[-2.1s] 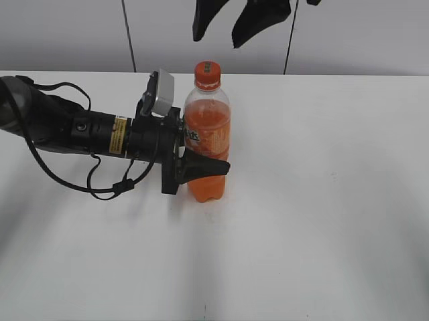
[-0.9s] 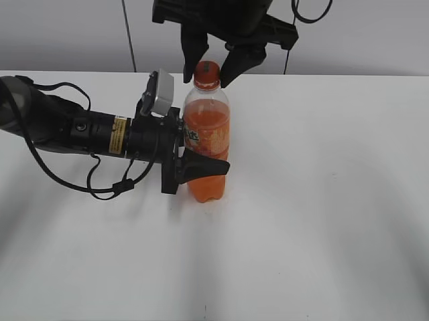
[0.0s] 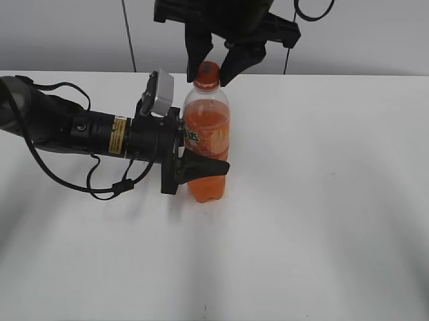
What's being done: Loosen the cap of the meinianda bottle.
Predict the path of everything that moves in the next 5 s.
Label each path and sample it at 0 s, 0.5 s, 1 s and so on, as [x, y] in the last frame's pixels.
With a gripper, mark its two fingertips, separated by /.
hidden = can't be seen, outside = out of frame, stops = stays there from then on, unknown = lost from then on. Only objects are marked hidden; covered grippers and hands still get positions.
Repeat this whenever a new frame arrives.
orange bottle cap: [207, 72] [207, 72] [206, 72] [205, 72] [204, 72] [204, 72] [203, 65] [203, 39] [226, 8] [340, 3] [397, 111]
robot's right gripper: [190, 79]/[217, 83] [192, 77]/[215, 80] [193, 80]/[214, 77] [197, 85]/[208, 73] [202, 87]/[203, 70] [204, 87]/[201, 70] [204, 81]/[202, 63] [202, 47]/[201, 28] [221, 23]/[230, 6] [331, 8]/[347, 2] [385, 113]/[402, 114]

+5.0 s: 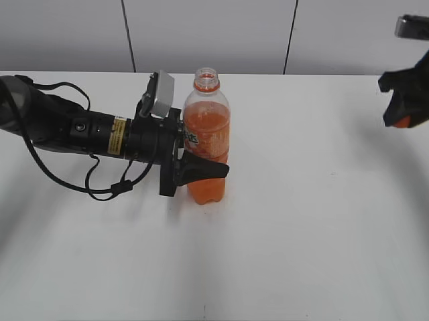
orange bottle cap: [402, 120] [399, 161] [394, 182] [391, 188] [389, 194] stops
robot's left gripper: [227, 152]/[228, 172] [227, 152]/[228, 172] [227, 152]/[228, 172] [227, 152]/[228, 172] [227, 152]/[228, 172] [228, 153]/[228, 174] [230, 144]/[229, 176] [227, 114]/[227, 146] [227, 67]/[228, 102] outside outside
robot's right gripper: [388, 120]/[404, 121] [389, 163]/[405, 165] [384, 184]/[400, 187] [383, 193]/[399, 195] [379, 194]/[405, 197] [380, 164]/[410, 169] [385, 148]/[415, 153] [388, 144]/[419, 149] [411, 102]/outside outside outside

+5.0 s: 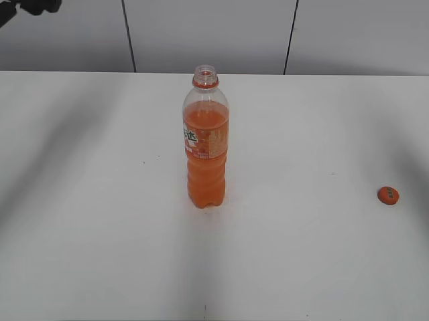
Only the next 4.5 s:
robot's left gripper: outside [10, 35]/[55, 39] outside/[38, 65] outside outside stops

